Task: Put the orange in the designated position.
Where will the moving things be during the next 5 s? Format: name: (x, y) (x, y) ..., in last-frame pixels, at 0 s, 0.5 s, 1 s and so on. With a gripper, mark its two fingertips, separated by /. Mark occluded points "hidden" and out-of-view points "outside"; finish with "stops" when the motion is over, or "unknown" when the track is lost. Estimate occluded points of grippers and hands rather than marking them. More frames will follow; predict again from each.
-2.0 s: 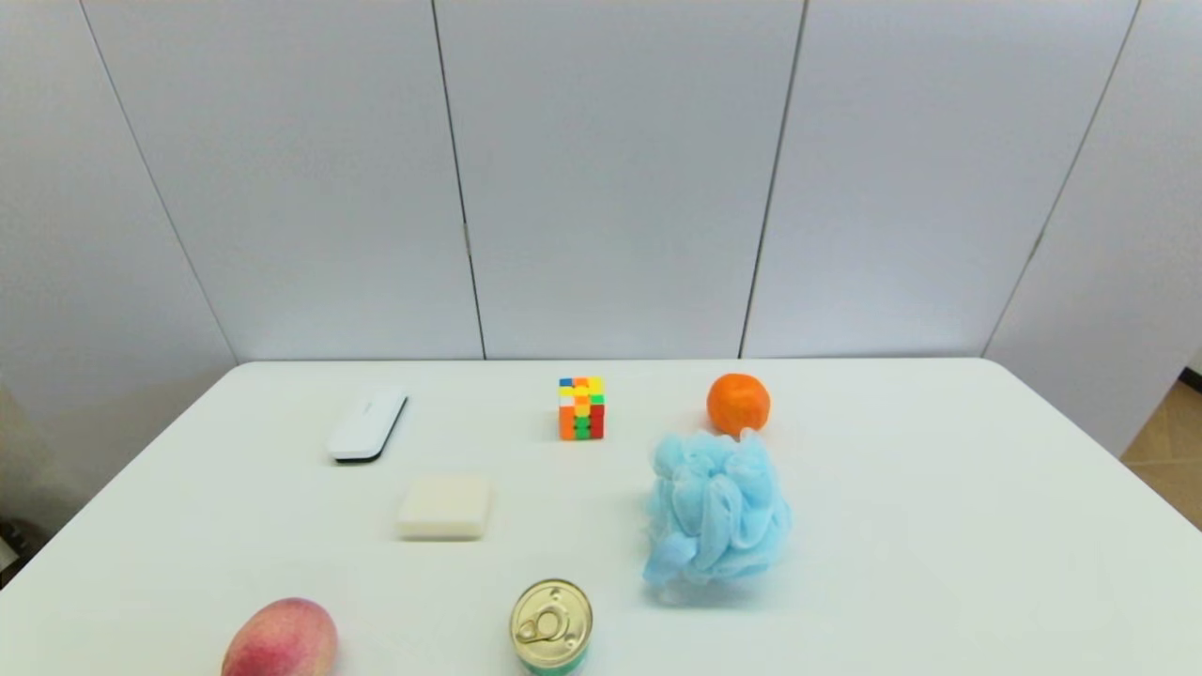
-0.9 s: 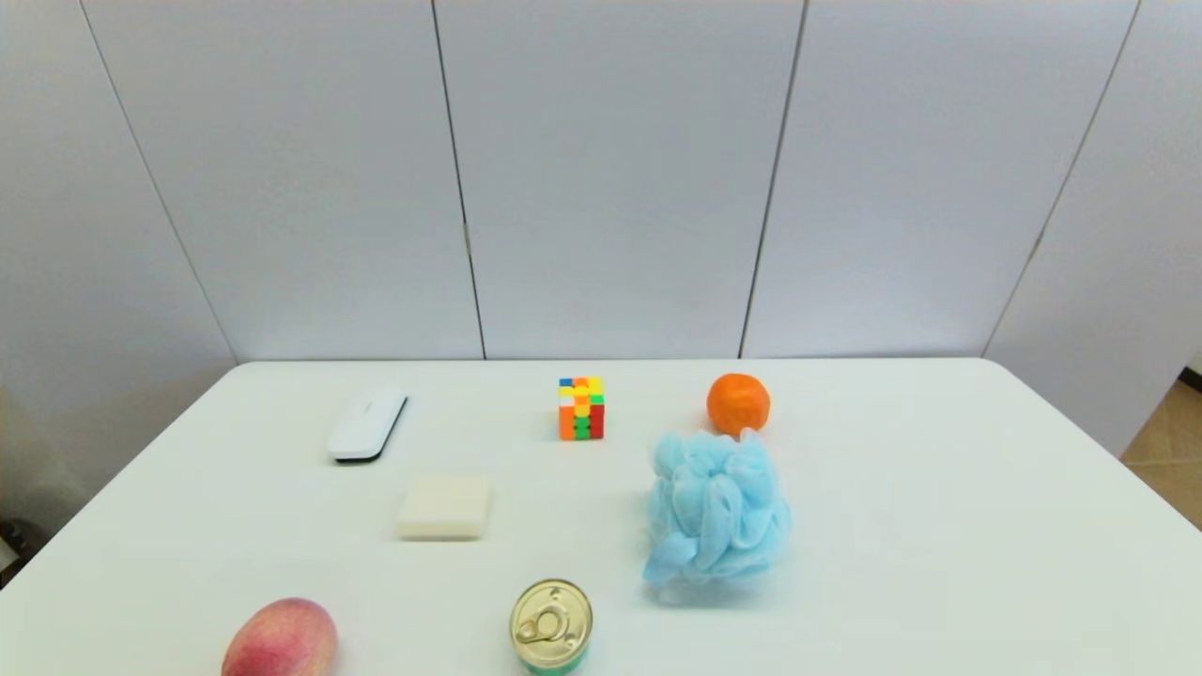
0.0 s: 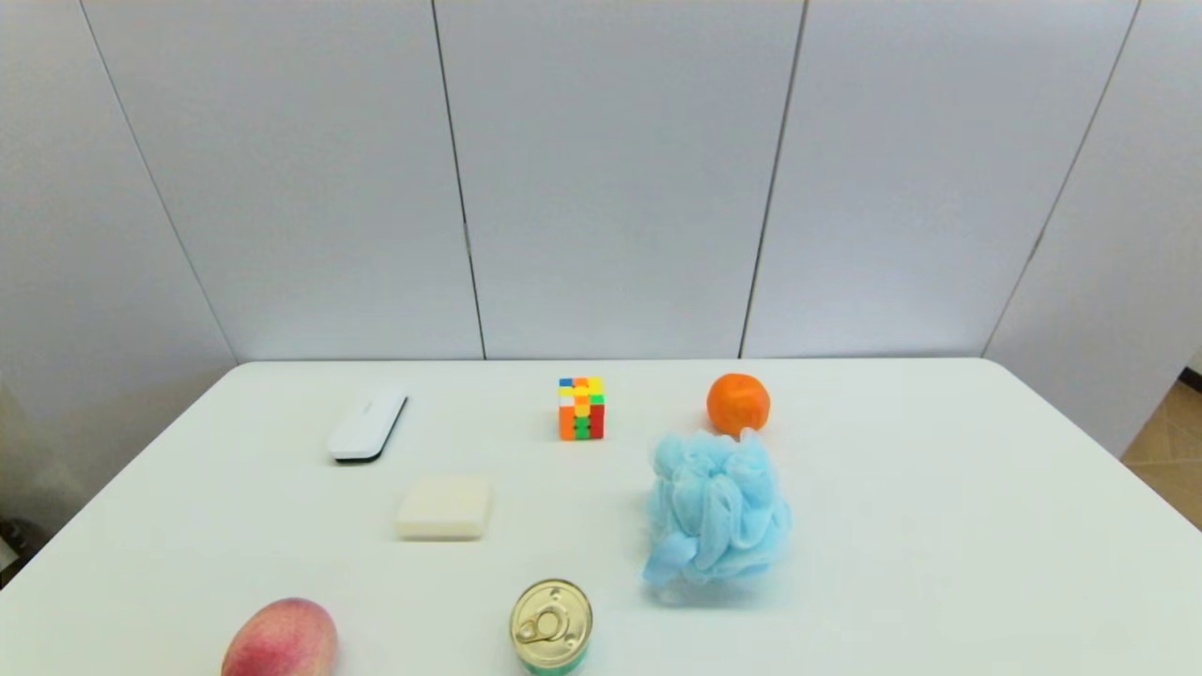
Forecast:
robot's left gripper: outside outside outside/(93, 572) (176, 350)/(285, 395) (419, 299)/(491, 341) (560, 291)/(617, 329) (647, 316)/(704, 353) (680, 334)/(737, 373) (705, 341)/(762, 382) (717, 356)/(775, 400) (715, 353)/(773, 398)

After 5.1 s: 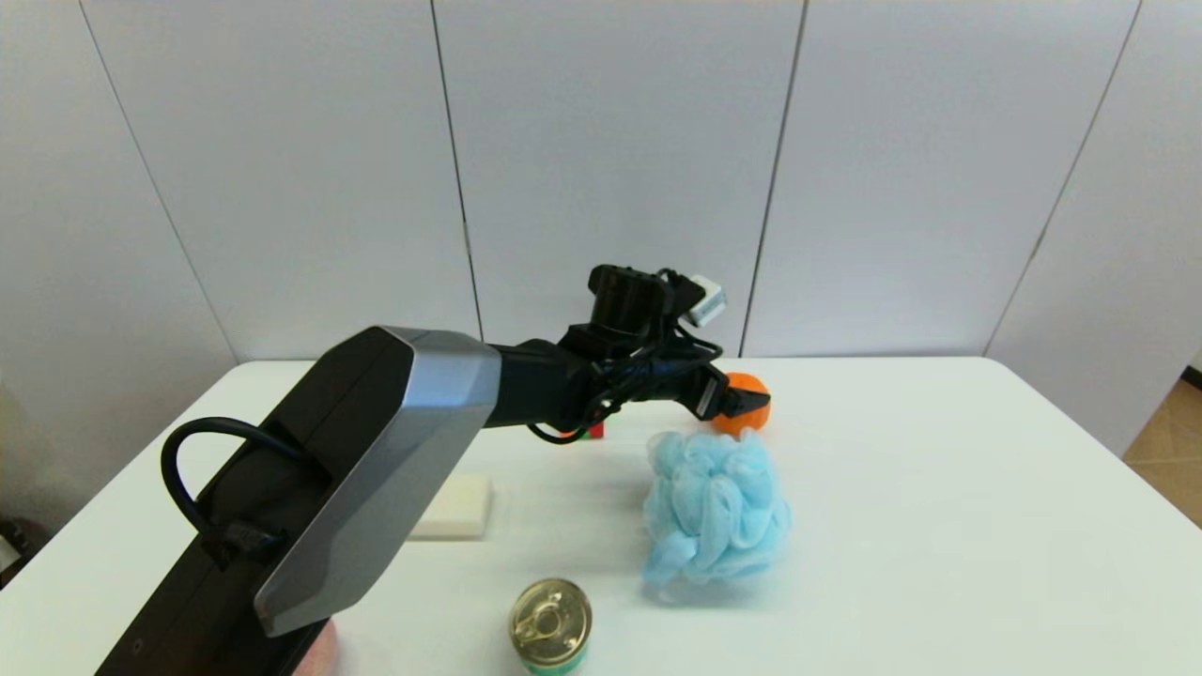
robot's left gripper: (715, 354)/(773, 399) (711, 373)/(767, 416) (707, 382)/(762, 424) (708, 368)/(764, 409) (712, 369)/(769, 407) (719, 371)/(776, 409) (720, 378)/(777, 417) (723, 381)/(780, 420) (722, 385)/(779, 423) (729, 387)/(770, 415) (731, 387)/(770, 413)

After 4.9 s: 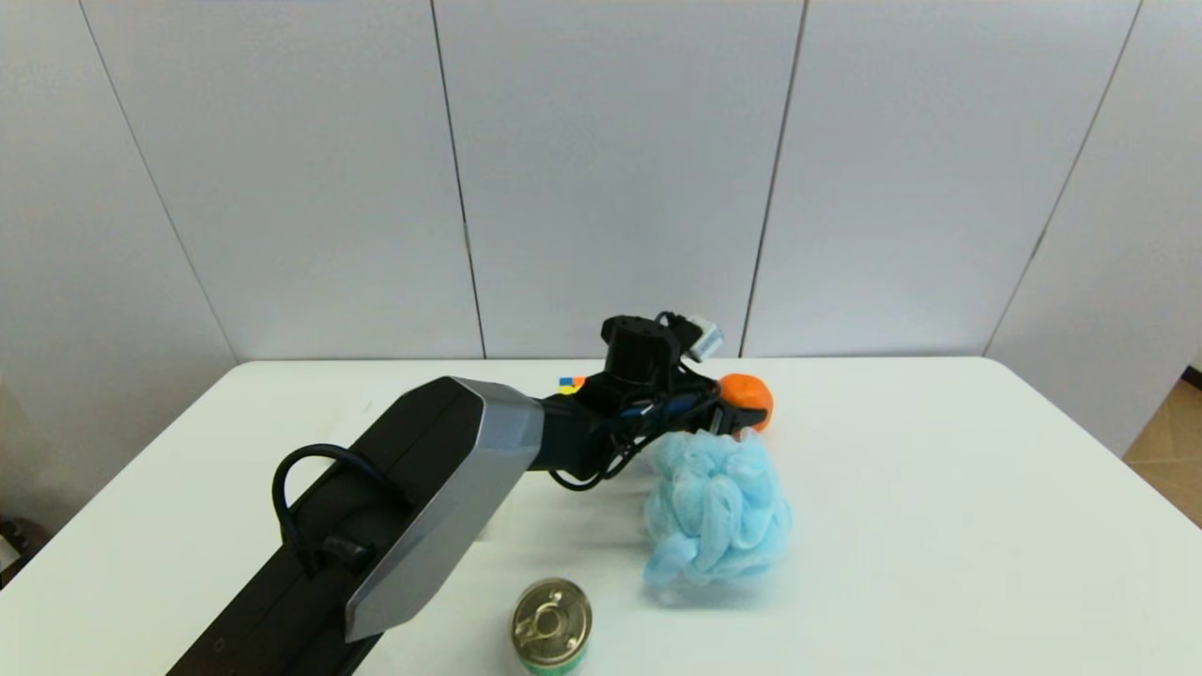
orange: (742, 404) (714, 346) (686, 288) (640, 231) (441, 265) (239, 381) (135, 430) (103, 386) (178, 314) (250, 333) (284, 370)
robot's left gripper: (731, 388)/(770, 414) (730, 363)/(770, 388) (707, 305)/(749, 327) (626, 211)/(673, 234) (427, 243)/(475, 269) (217, 355)/(274, 383) (113, 407)/(183, 425) (73, 369)/(149, 377) (158, 302)/(221, 308) (235, 326)/(285, 331) (272, 361)/(316, 364)

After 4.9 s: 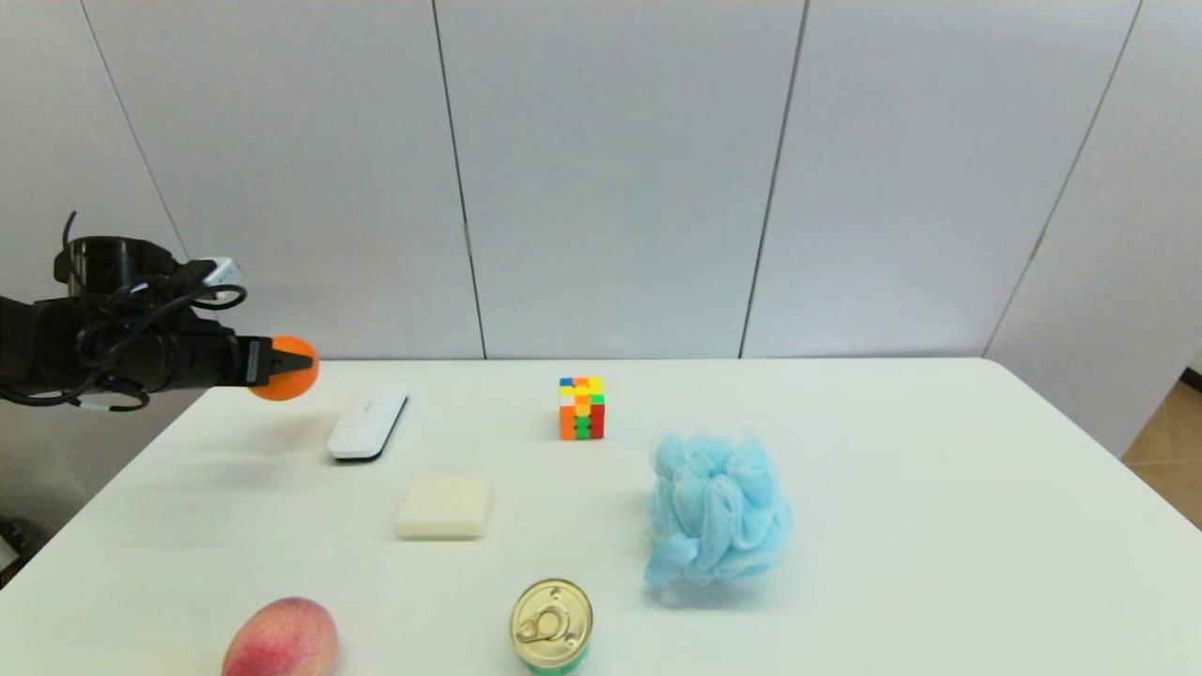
orange: (282, 368) (297, 384) (312, 400) (308, 400) (302, 403) (302, 404) (301, 405) (299, 409) stops
robot's left gripper: (269, 358)/(313, 361) (296, 391)/(338, 393) (304, 394)/(345, 397) (299, 391)/(341, 394) (288, 394)/(331, 396) (289, 395)/(331, 397) (291, 393)/(333, 395) (294, 393)/(335, 395) (293, 394)/(339, 396) stops

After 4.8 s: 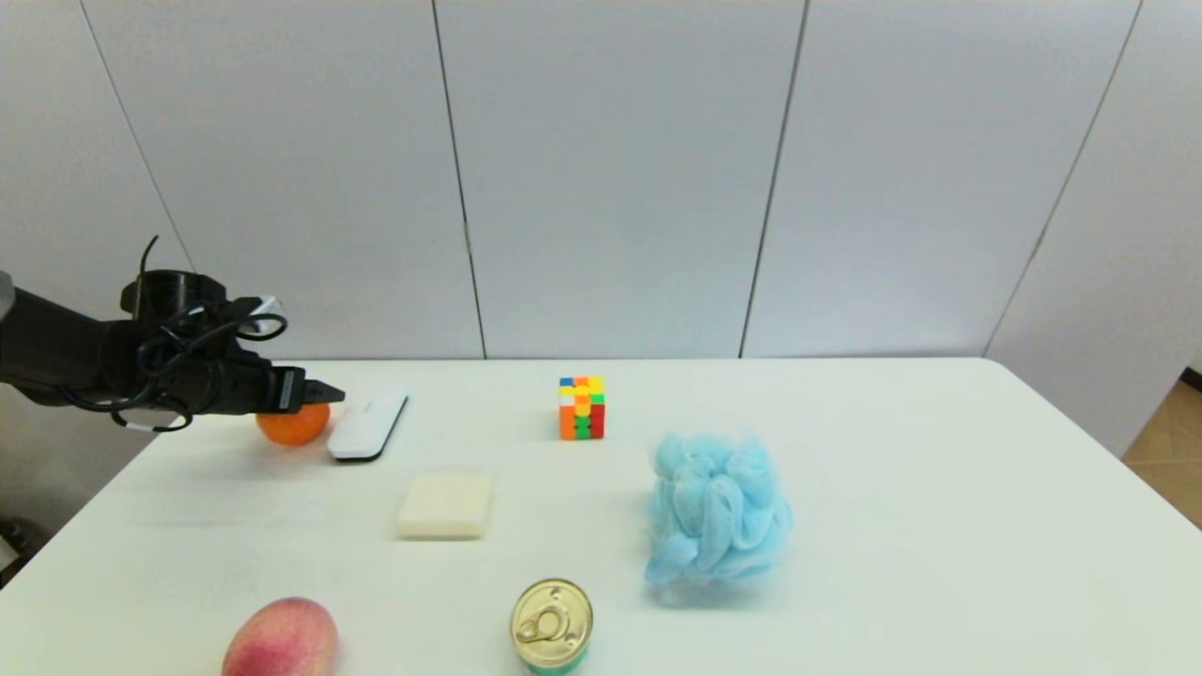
robot's left gripper: (287, 393)/(346, 396) (281, 385)/(344, 389) (241, 329)/(312, 333) (96, 206)/(199, 215) outside/(55, 166) outside outside outside outside outside outside

